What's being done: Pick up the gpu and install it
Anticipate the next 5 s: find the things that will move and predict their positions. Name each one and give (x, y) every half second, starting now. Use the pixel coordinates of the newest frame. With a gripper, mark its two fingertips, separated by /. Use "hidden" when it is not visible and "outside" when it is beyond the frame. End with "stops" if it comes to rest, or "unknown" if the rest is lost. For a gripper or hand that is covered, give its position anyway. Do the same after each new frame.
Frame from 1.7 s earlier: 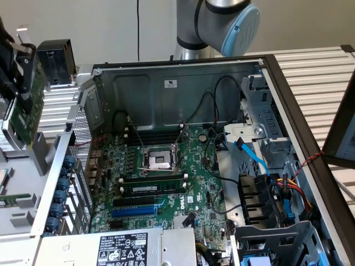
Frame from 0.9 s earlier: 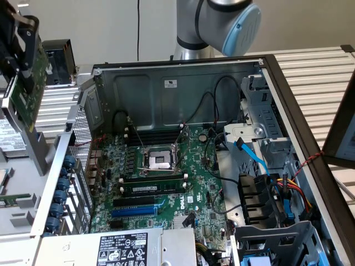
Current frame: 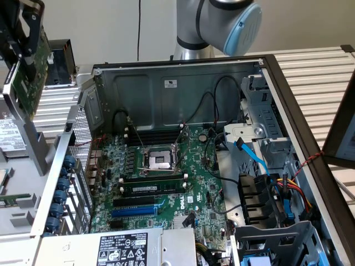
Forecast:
green graphics card with black fan: (28, 71) (29, 66) (33, 60) (43, 54) (52, 47) (61, 40) (72, 35) (85, 36) (98, 38) (112, 40) (125, 42)
black two-finger gripper: (17, 79)/(32, 79) (17, 74)/(32, 74) (21, 67)/(37, 67) (31, 58)/(47, 58) (40, 49)/(57, 49) (50, 40)/(67, 40) (60, 34)/(78, 34) (74, 35)/(92, 35) (88, 38)/(106, 38) (102, 40)/(120, 40) (116, 43)/(134, 43)

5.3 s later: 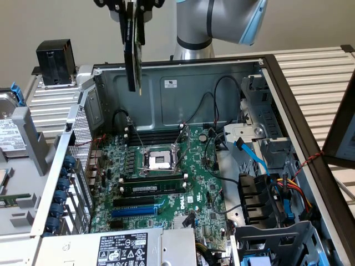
green graphics card with black fan: (133, 43) (134, 44) (135, 44) (135, 44) (134, 44) (133, 44) (131, 45) (129, 45) (127, 45) (124, 45) (122, 45)
black two-finger gripper: (125, 44)/(143, 44) (126, 45)/(144, 45) (126, 45)/(144, 45) (126, 45)/(144, 45) (125, 45)/(143, 45) (124, 46)/(142, 45) (123, 48)/(140, 45) (121, 49)/(139, 45) (119, 50)/(136, 45) (118, 52)/(134, 46) (116, 53)/(132, 46)

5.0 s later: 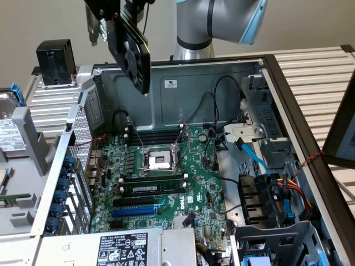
green graphics card with black fan: (122, 45) (122, 45) (122, 45) (123, 45) (122, 46) (121, 46) (122, 45) (122, 44) (125, 43) (127, 41) (128, 40)
black two-finger gripper: (116, 53)/(132, 46) (117, 54)/(132, 46) (118, 54)/(132, 45) (120, 55)/(133, 45) (121, 56)/(132, 46) (122, 56)/(132, 46) (124, 56)/(133, 46) (124, 55)/(134, 45) (128, 54)/(137, 44) (131, 52)/(139, 42) (133, 52)/(140, 41)

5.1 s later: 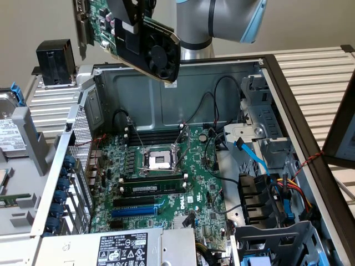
green graphics card with black fan: (128, 40) (129, 38) (130, 37) (129, 37) (127, 39) (129, 40) (131, 42) (135, 42) (137, 43) stops
black two-finger gripper: (133, 52)/(140, 41) (135, 50)/(141, 39) (136, 49)/(142, 38) (136, 49)/(142, 38) (136, 51)/(141, 40) (139, 52)/(143, 41) (143, 53)/(145, 42) (147, 53)/(149, 42) (149, 52)/(150, 41) stops

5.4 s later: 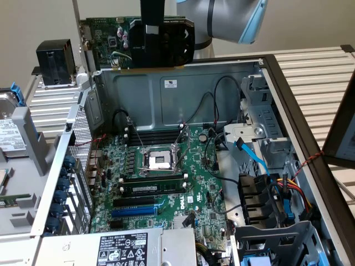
green graphics card with black fan: (139, 44) (135, 48) (134, 54) (135, 61) (137, 67) (137, 73) (138, 77) (137, 81) (137, 87) (137, 93) (136, 99)
black two-finger gripper: (152, 51)/(152, 40) (148, 55)/(148, 44) (147, 61)/(147, 50) (148, 69)/(148, 58) (149, 75)/(148, 64) (149, 81)/(149, 70) (149, 85)/(149, 74) (149, 89)/(149, 78) (149, 95)/(148, 84) (148, 101)/(148, 90) (148, 107)/(148, 96)

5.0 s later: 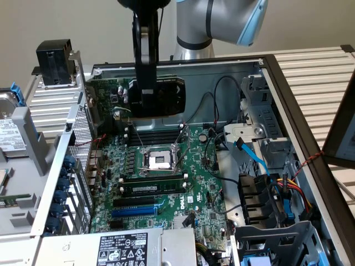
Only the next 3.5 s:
green graphics card with black fan: (136, 99) (137, 103) (137, 108) (137, 112) (138, 117) (138, 121) (138, 126) (137, 130)
black two-finger gripper: (148, 107)/(148, 96) (148, 111)/(148, 100) (148, 116)/(148, 105) (148, 120)/(148, 109) (148, 125)/(148, 114) (148, 130)/(148, 119) (148, 134)/(147, 123) (147, 138)/(146, 127)

